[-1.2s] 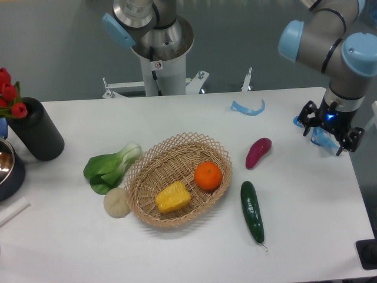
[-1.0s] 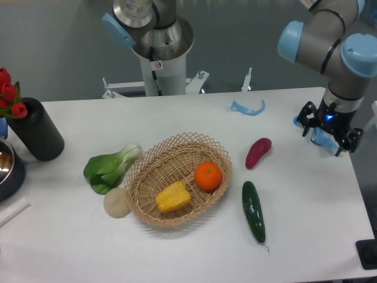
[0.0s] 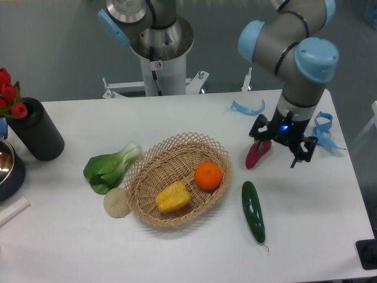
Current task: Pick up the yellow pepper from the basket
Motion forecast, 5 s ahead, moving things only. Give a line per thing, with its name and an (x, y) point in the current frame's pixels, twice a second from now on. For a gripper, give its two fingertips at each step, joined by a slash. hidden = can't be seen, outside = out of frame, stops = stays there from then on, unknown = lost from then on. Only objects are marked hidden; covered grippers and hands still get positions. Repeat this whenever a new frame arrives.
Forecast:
yellow pepper: (173, 197) (173, 197) (173, 197) (173, 197) (173, 197) (173, 197) (173, 197) (174, 197) (185, 186) (223, 174) (269, 167)
gripper: (295, 161)/(263, 146) (251, 183)/(220, 166) (211, 198)/(185, 176) (186, 205)/(164, 181) (184, 211)/(161, 190) (174, 214)/(151, 193) (175, 214)/(153, 193) (173, 214)/(157, 199) (176, 203)/(163, 192) (218, 185)/(203, 176) (274, 179)/(258, 172)

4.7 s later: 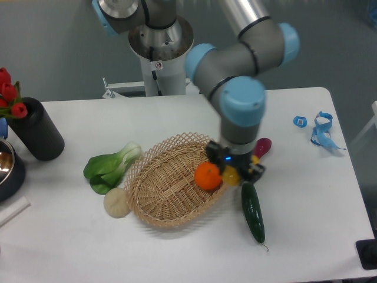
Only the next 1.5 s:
yellow pepper: (239, 170) (283, 166) (320, 162) (335, 160)
gripper: (237, 180)/(222, 172) (290, 176)/(274, 169) (330, 172)/(313, 166) (347, 166)/(330, 159)

